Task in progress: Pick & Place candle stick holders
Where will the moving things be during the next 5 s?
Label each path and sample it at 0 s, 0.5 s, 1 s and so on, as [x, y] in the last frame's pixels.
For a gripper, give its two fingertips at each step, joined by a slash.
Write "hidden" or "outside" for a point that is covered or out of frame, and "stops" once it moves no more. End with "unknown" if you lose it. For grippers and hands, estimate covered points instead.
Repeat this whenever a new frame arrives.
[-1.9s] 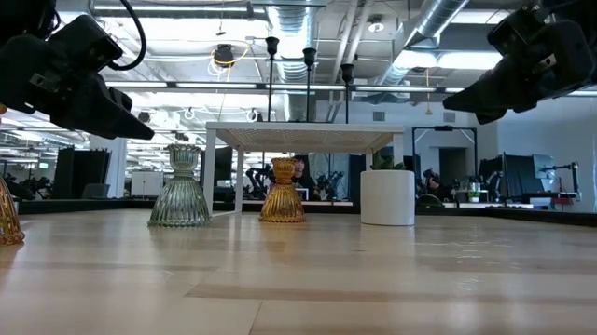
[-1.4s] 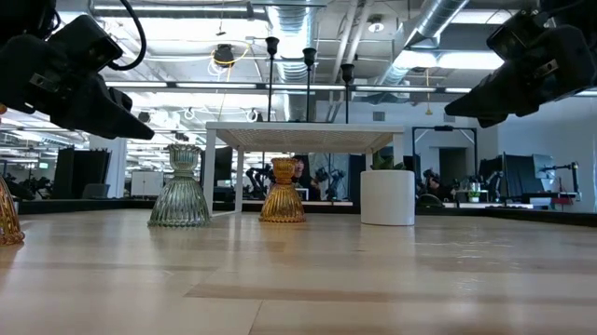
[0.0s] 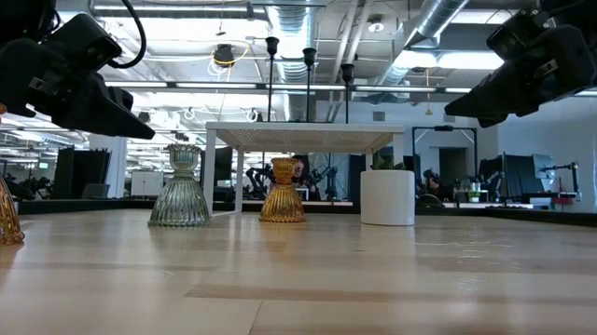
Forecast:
robot's left gripper: [149, 132]/[149, 132] [149, 132]/[149, 132] [149, 132]/[149, 132] [149, 132]/[149, 132] [124, 172]/[124, 172] [145, 166]/[139, 164] [159, 174]/[146, 163] [181, 180]/[175, 169] [202, 195]/[200, 187] stops

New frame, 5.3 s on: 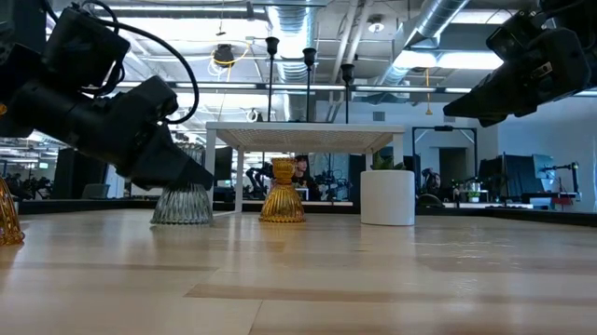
green glass candlestick holder: [184, 184] [194, 157] [203, 130] [271, 40] [293, 77] [305, 97] [304, 105] stops
robot's left gripper: [204, 189]/[204, 184] [202, 169]/[201, 163] [227, 123]/[228, 115] [283, 27]/[287, 19] [301, 66]/[307, 60] [314, 91]/[321, 87] [312, 99]/[320, 96] [317, 106]/[325, 103] [316, 106]/[326, 103] [312, 93]/[328, 87] [294, 40]/[304, 30]
robot's right gripper: [444, 110]/[444, 110] [444, 111]/[444, 111] [444, 112]/[444, 112] [444, 112]/[444, 112] [447, 121]/[447, 121] [448, 123]/[448, 123] [449, 126]/[449, 126] stops

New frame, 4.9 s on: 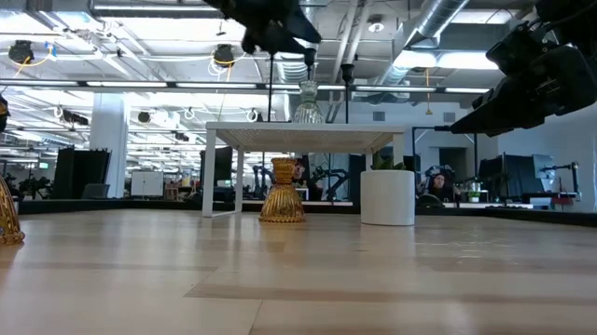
robot's left gripper: [305, 51]/[319, 41] [266, 9]/[266, 7] [211, 27]/[211, 27] [196, 36]/[196, 36] [189, 44]/[189, 44] [173, 34]/[173, 33] [172, 34]/[172, 34] [172, 36]/[171, 35] stops
robot's right gripper: [451, 129]/[451, 129] [450, 125]/[450, 125] [436, 100]/[436, 100] [400, 102]/[400, 102] [291, 123]/[291, 123] [276, 166]/[276, 166] [251, 176]/[263, 178] [243, 176]/[281, 184] [248, 179]/[288, 187] [234, 193]/[271, 203] [253, 190]/[288, 192]

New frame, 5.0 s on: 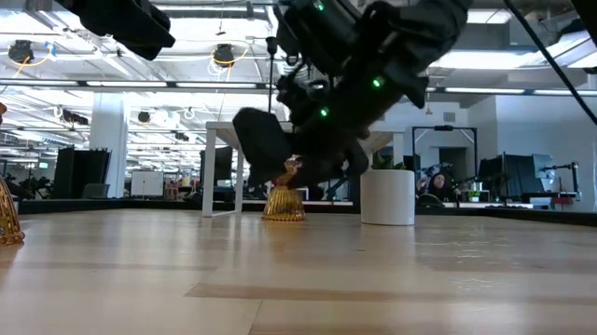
amber glass candlestick holder: [285, 191] [285, 191] [285, 191] [276, 161] [291, 128] [341, 92] [363, 84] [370, 87] [362, 98] [354, 104] [355, 104]
robot's right gripper: [251, 186]/[287, 188] [258, 179]/[298, 184] [266, 180]/[292, 184] [259, 179]/[270, 181] [283, 85]/[294, 91] [347, 61]/[356, 62] [352, 78]/[360, 77] [365, 84]/[373, 84] [356, 88]/[363, 91] [347, 98]/[354, 101] [348, 102]/[355, 104]

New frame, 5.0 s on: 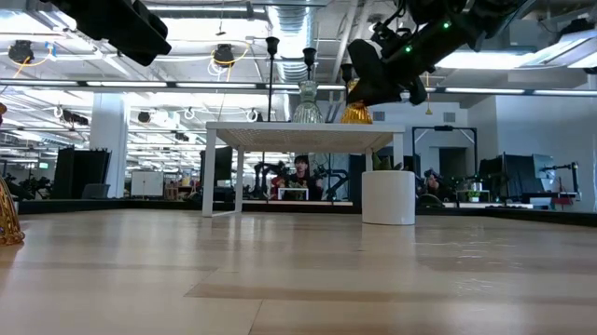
robot's left gripper: [166, 48]/[165, 48] [165, 48]/[165, 48] [165, 49]/[164, 48] [165, 49]/[164, 48] [165, 49]/[164, 49] [165, 49]/[164, 49] [87, 54]/[86, 54] outside outside outside outside
robot's right gripper: [348, 102]/[355, 104] [335, 85]/[353, 94] [326, 48]/[343, 58] [350, 66]/[351, 67] [342, 108]/[342, 108] [341, 94]/[341, 94] [370, 53]/[370, 53] [355, 55]/[355, 55] [342, 60]/[342, 60] stops

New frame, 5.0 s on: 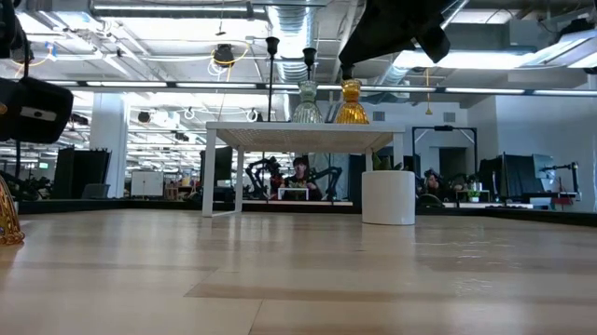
amber glass candlestick holder: [2, 182] [2, 182] [2, 182] [2, 182] [6, 181] [13, 123] [105, 87] [156, 92] [207, 97] [258, 101] [264, 105]
robot's left gripper: outside [8, 134]/outside [43, 153]/outside [23, 153]/outside outside [33, 96]/outside [137, 72]/[116, 52] [231, 33]/[230, 22] [264, 66]/[269, 61] [264, 99]/[271, 95] [268, 102]/[276, 97]
robot's right gripper: [343, 60]/[343, 60] [343, 60]/[343, 60] [343, 60]/[343, 60] [344, 61]/[344, 61] [344, 61]/[344, 61] [354, 68]/[354, 68] [395, 82]/[395, 82] [427, 102]/[427, 102] [439, 129]/[439, 129] [443, 126]/[443, 126] [441, 124]/[441, 124]

